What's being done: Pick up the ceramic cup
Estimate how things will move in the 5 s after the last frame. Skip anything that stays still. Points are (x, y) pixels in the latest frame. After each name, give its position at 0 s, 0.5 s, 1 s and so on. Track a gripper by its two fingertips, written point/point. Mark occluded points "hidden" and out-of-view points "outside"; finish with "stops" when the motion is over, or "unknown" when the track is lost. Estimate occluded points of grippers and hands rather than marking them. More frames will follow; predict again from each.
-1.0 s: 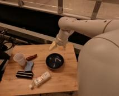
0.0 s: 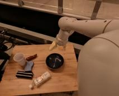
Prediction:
robot's right gripper: (50, 51)/(63, 51) (50, 51)/(63, 51) (50, 51)/(63, 51) (50, 51)/(63, 51) (49, 51)/(61, 50) (47, 51)/(60, 50) (46, 51)/(59, 49) (44, 50)/(56, 48) (42, 50)/(55, 48) (41, 50)/(54, 47) (40, 50)/(53, 47)

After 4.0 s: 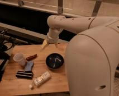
robot's right gripper: (42, 50)/(55, 48) (41, 50)/(54, 47) (40, 50)/(53, 47) (38, 50)/(51, 47) (35, 48)/(48, 46) (22, 48)/(36, 45) (21, 49)/(35, 45) (20, 50)/(33, 46) (18, 50)/(32, 47) (18, 53)/(31, 49) (16, 53)/(29, 49)

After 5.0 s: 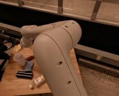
white plastic cup: (20, 59) (20, 58) (19, 57) (19, 55) (18, 54) (18, 53) (18, 52) (17, 50) (17, 49) (17, 48) (16, 47)
robot's right gripper: (16, 53)/(29, 49) (16, 53)/(29, 49) (14, 54)/(27, 50) (16, 57)/(28, 54) (15, 60)/(27, 57) (18, 60)/(24, 58) (20, 58)/(22, 58) (19, 54)/(20, 54) (17, 53)/(19, 53) (16, 52)/(18, 51) (20, 46)/(22, 45)

